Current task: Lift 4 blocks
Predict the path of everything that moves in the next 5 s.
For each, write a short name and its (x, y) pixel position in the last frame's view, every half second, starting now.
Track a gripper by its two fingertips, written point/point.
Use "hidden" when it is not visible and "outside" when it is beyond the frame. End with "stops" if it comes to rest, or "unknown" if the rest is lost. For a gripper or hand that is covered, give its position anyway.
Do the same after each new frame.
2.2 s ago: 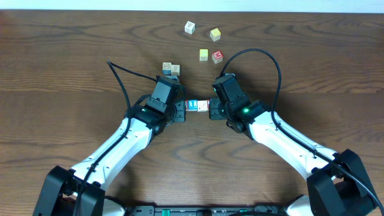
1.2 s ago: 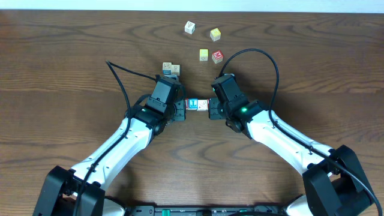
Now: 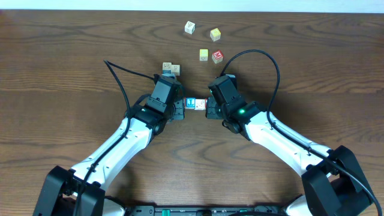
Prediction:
red U letter block: (181, 103) (180, 103) (181, 104) (182, 104) (183, 105) (183, 106) (184, 108) (184, 109) stops
blue T letter block: (190, 104) (190, 103) (190, 104) (191, 104) (192, 105) (192, 106) (193, 108) (193, 109) stops
white picture block: (200, 104) (199, 104) (200, 105) (201, 105) (201, 105) (202, 107) (202, 108) (202, 109) stops
robot's left gripper: (176, 104)/(176, 104) (175, 104)/(176, 104) (176, 104)/(177, 104) (177, 106)/(178, 106) (178, 106)/(178, 106) (179, 109)/(179, 109) (179, 111)/(180, 111) (179, 111)/(180, 111) (179, 111)/(180, 111) stops

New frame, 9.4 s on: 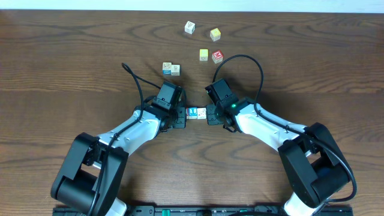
robot's left gripper: (178, 118)/(179, 118) (178, 118)/(178, 118) (177, 117)/(177, 117) (176, 117)/(177, 117) (176, 117)/(177, 117) (175, 116)/(176, 116) (175, 116)/(176, 116) (175, 114)/(175, 114) (174, 114)/(175, 114) (172, 114)/(172, 114) (159, 111)/(160, 111)

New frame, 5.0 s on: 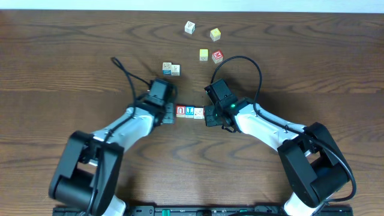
robot's left gripper: (159, 111)/(160, 111) (133, 96)/(134, 96) (119, 90)/(120, 90) (58, 127)/(79, 121) (44, 152)/(75, 143) (36, 162)/(64, 148) (31, 165)/(68, 145) (31, 160)/(70, 143) (49, 121)/(87, 108) (73, 129)/(105, 119) (76, 130)/(109, 121)
robot's right gripper: (213, 115)/(213, 115) (219, 115)/(219, 115) (265, 92)/(267, 92) (271, 79)/(302, 84) (271, 82)/(302, 87) stops

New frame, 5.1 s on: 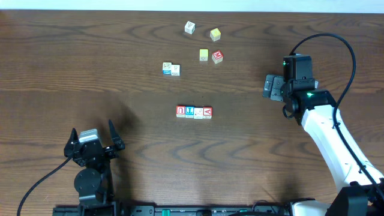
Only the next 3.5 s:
robot's right gripper: (271, 82)/(302, 87) (271, 82)/(302, 87) (287, 48)/(323, 55) (294, 108)/(326, 113) (284, 118)/(315, 122) stops

